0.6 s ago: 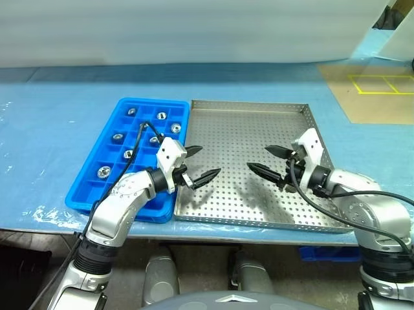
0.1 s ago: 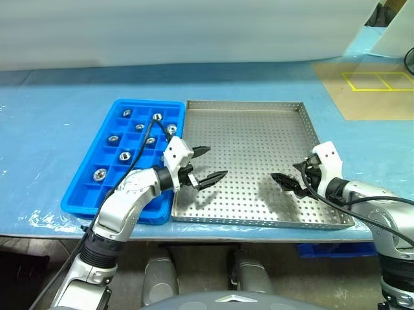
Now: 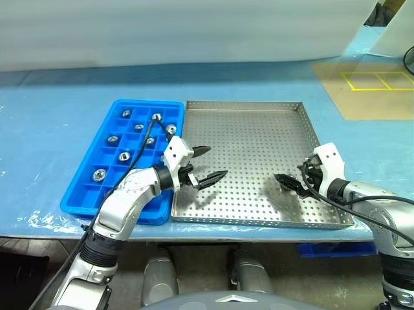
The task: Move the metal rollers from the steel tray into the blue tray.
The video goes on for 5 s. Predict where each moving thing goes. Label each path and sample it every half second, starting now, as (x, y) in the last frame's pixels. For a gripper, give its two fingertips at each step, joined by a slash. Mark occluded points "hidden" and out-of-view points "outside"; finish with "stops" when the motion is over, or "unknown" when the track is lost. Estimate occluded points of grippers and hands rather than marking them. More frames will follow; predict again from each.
metal roller: (285, 185) (285, 183) (275, 170) (242, 147) (198, 139) (180, 158) (182, 169) (187, 179) (190, 187) (187, 186) (180, 187)
left gripper: (211, 148)/(228, 171) (210, 148)/(226, 171) (204, 147)/(221, 168) (189, 148)/(208, 167) (169, 154)/(192, 172) (147, 167)/(174, 182) (144, 166)/(172, 181) (147, 160)/(174, 176) (149, 155)/(177, 171) (158, 149)/(183, 166) (171, 141)/(194, 160)
right gripper: (274, 175)/(297, 167) (276, 180)/(290, 173) (266, 172)/(275, 166) (232, 150)/(239, 143) (188, 145)/(193, 135) (173, 165)/(175, 154) (177, 178)/(176, 166) (184, 188)/(181, 175) (188, 197)/(183, 183) (192, 178)/(192, 161) (201, 161)/(208, 142)

